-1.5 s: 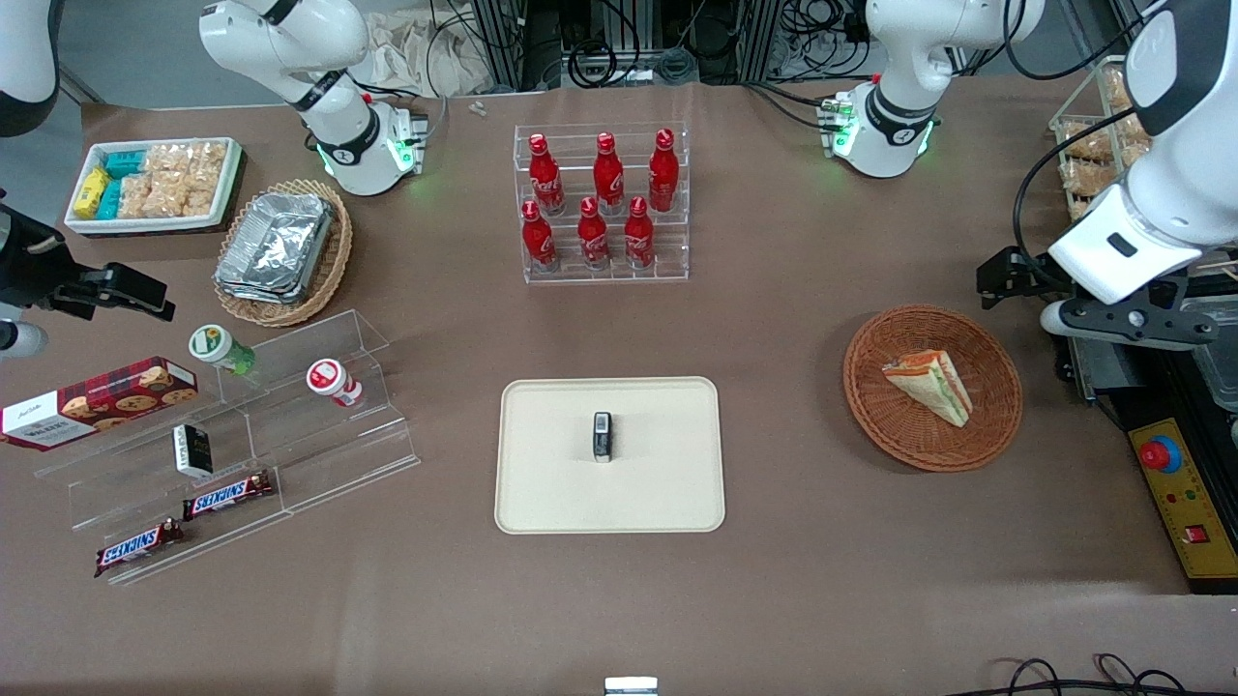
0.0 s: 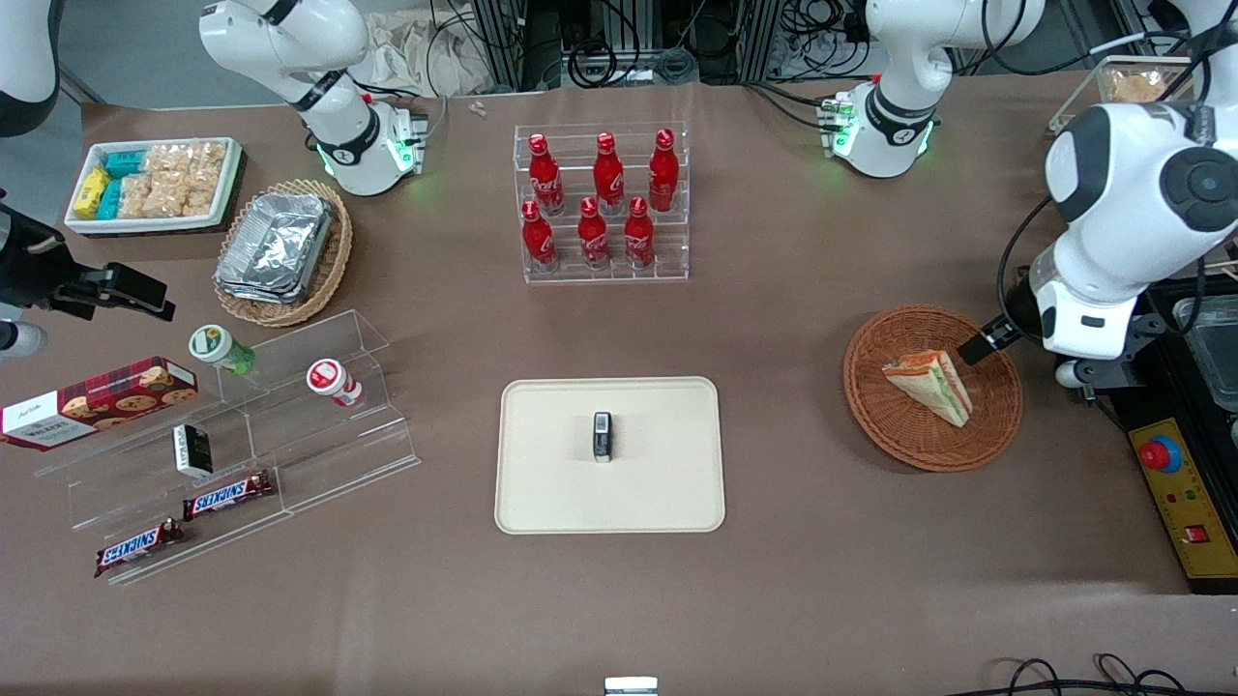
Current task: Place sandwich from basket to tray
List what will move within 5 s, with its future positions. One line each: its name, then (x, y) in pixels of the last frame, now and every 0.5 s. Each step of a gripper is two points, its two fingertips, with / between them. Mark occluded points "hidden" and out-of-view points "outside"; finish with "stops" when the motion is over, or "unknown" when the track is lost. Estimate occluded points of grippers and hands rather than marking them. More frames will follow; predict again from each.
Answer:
triangular sandwich: (930, 385) (930, 385) (930, 385) (930, 385) (931, 385) (935, 388) (961, 376) (962, 350) (794, 366) (699, 418) (687, 442)
gripper: (966, 361)/(1013, 327) (935, 399)/(965, 357) (932, 395)/(959, 353) (931, 398)/(955, 356) (925, 399)/(943, 363) (930, 391)/(937, 377) (958, 379)/(963, 369) (957, 345)/(968, 337) (778, 344)/(791, 342) (690, 401)/(701, 400) (680, 429)/(690, 428)

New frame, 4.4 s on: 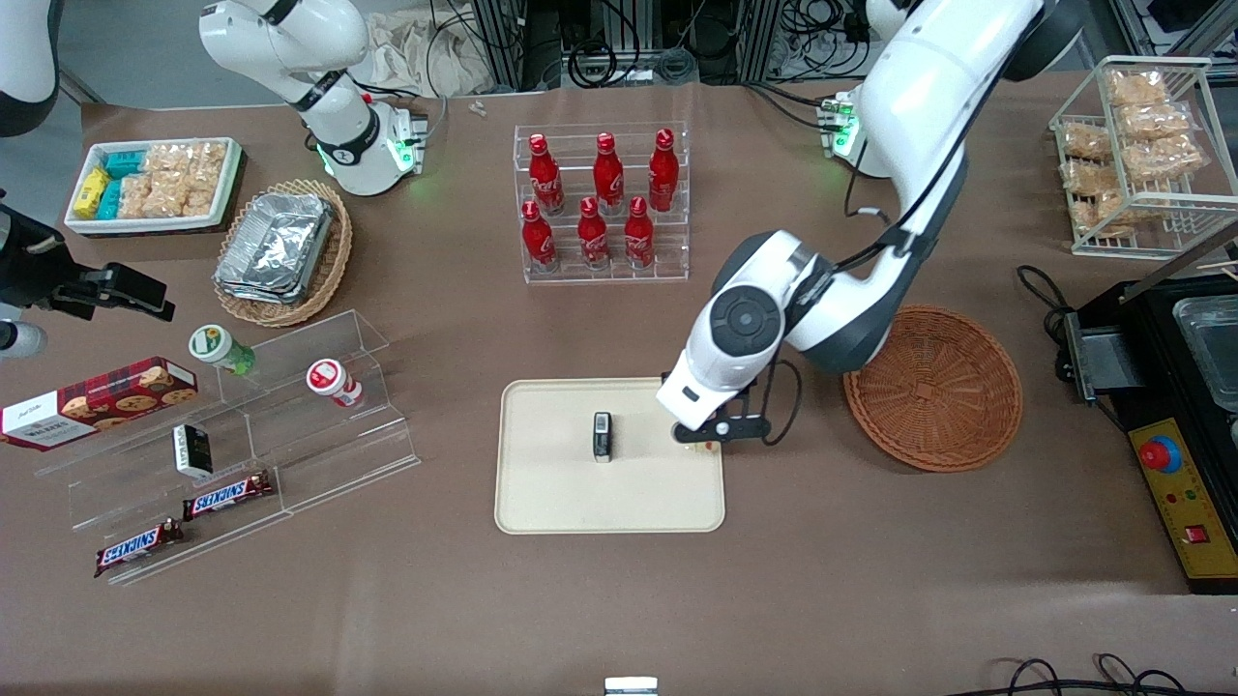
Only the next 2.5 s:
triangular sandwich: (702, 412) (687, 441) stops
gripper: (696, 394)/(707, 393) (681, 426)/(691, 425) (678, 433)/(699, 432) (662, 434)/(714, 432) (673, 442)/(729, 436) (795, 412)/(862, 401)

